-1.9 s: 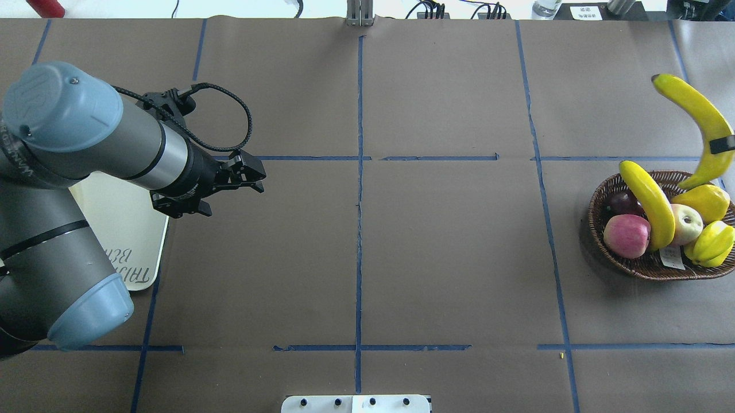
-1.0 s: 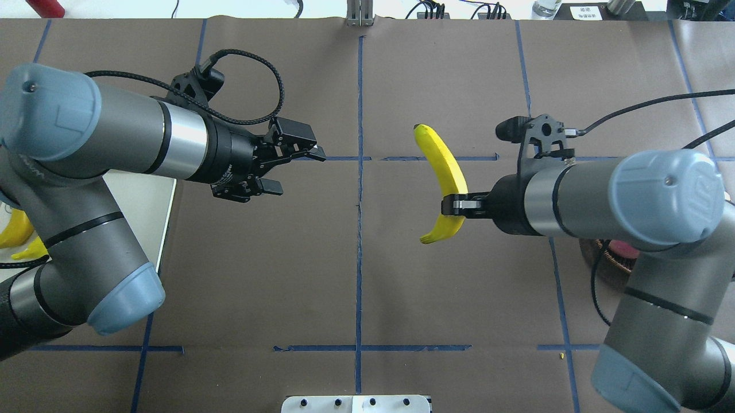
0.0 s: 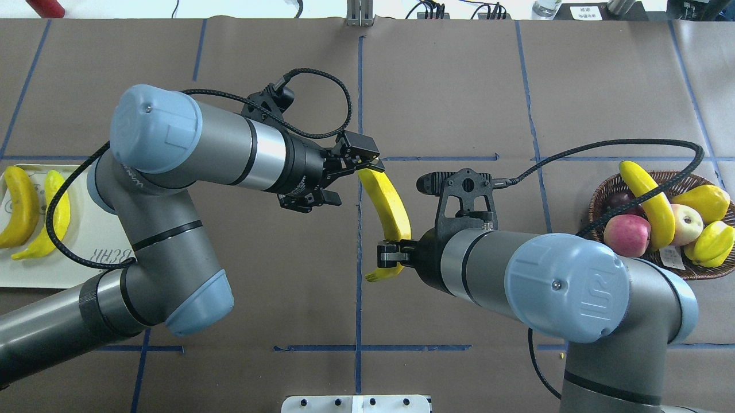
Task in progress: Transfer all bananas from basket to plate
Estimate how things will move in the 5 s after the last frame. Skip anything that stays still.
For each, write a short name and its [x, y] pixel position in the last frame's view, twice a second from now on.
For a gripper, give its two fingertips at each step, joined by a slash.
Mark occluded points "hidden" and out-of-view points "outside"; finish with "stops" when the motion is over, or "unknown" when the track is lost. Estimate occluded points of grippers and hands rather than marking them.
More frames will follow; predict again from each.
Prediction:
yellow banana: [389, 219] [389, 219] [386, 219] [381, 218] [363, 215] [233, 191] [145, 185] [83, 206] [88, 211] stops
robot's left gripper: [340, 198]/[379, 167] [361, 205]/[399, 177] [379, 201]/[399, 187] [382, 199]/[395, 189] [344, 182]/[358, 174] [222, 165]/[236, 161] [123, 169]/[138, 168] [94, 186]/[110, 185] [84, 191]/[108, 189] [81, 181]/[128, 177] [130, 167]/[181, 154]
robot's right gripper: [387, 247]/[408, 245] [386, 247]/[407, 246] [386, 247]/[407, 246] [380, 249]/[419, 247] [378, 249]/[432, 246] [387, 252]/[442, 249] [398, 246]/[452, 244] [475, 225]/[526, 224] [505, 211]/[556, 209] [533, 214]/[583, 211] [580, 221]/[628, 213]

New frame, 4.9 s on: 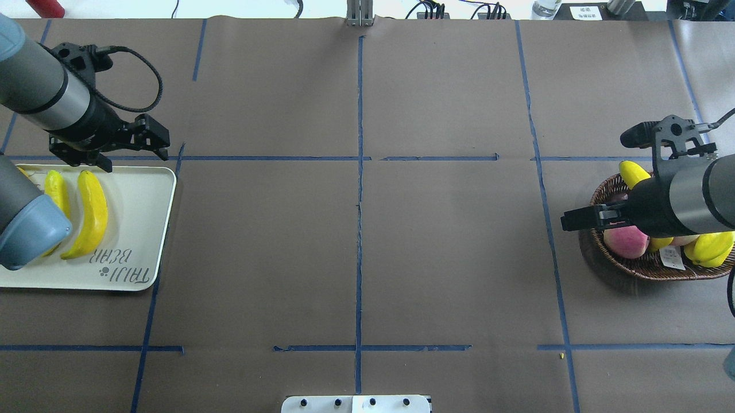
yellow banana: [651, 204] [651, 204] [651, 204] [652, 204] [653, 204] [659, 203] [670, 200] [693, 187] [642, 156] [541, 152] [454, 179]
robot's left gripper: [112, 168]/[164, 158] [155, 172]/[206, 156] [159, 173]/[210, 156] [160, 173]/[211, 157] [159, 173]/[211, 156] [159, 173]/[210, 157] [160, 174]/[211, 158] [163, 180]/[214, 164] [178, 181]/[228, 165] [221, 176]/[266, 151] [264, 170]/[302, 140]
robot's right gripper: [564, 222]/[613, 216] [626, 210]/[670, 197] [643, 208]/[686, 196] [646, 212]/[688, 201] [649, 214]/[681, 206] [649, 215]/[675, 208] [652, 213]/[669, 208] [694, 203]/[712, 198] [631, 165]/[648, 163] [480, 167]/[498, 170] [401, 207]/[420, 208]

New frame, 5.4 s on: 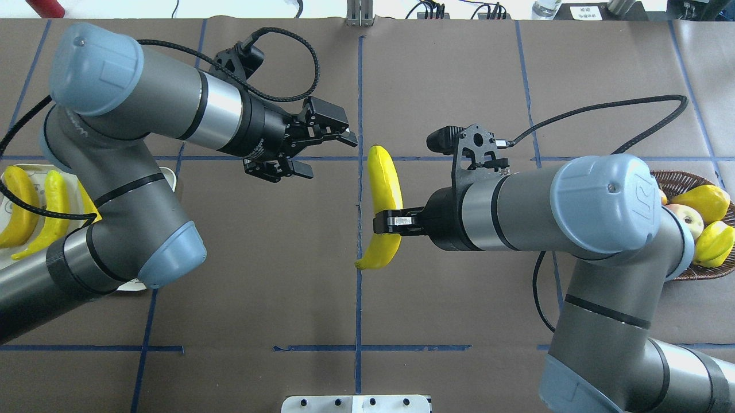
yellow banana: [382, 209] [378, 213] [377, 215] [375, 221] [372, 220] [315, 191] [226, 189] [152, 204] [130, 220] stops
robot's left gripper: [313, 172]/[354, 142] [347, 182]/[389, 155] [359, 197]/[398, 173] [375, 198]/[392, 188] [372, 195]/[389, 186] [325, 165]/[340, 156] [229, 150]/[245, 145] [148, 186]/[166, 181] [131, 200]/[148, 195] [126, 205]/[143, 200] [117, 203]/[158, 192]
robot's right gripper: [377, 225]/[397, 225] [370, 229]/[389, 229] [369, 230]/[389, 229] [368, 230]/[389, 229] [360, 229]/[407, 227] [371, 229]/[420, 227] [387, 232]/[436, 230] [390, 229]/[439, 227] [391, 230]/[440, 228] [391, 229]/[440, 228] [398, 218]/[447, 218]

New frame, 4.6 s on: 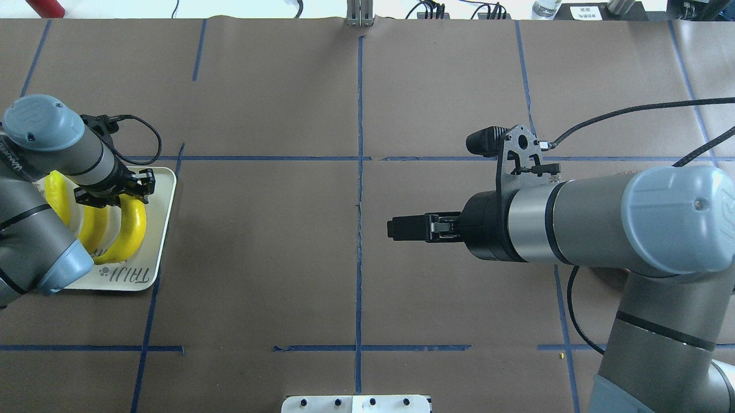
robot's left gripper: [127, 205]/[144, 200] [116, 200]/[161, 188] [62, 162]/[114, 156] outside/[41, 137] outside outside outside outside outside stops
robot's right gripper: [391, 229]/[440, 227] [404, 212]/[452, 213] [505, 173]/[554, 171] [677, 142]/[718, 128] outside outside outside outside outside stops

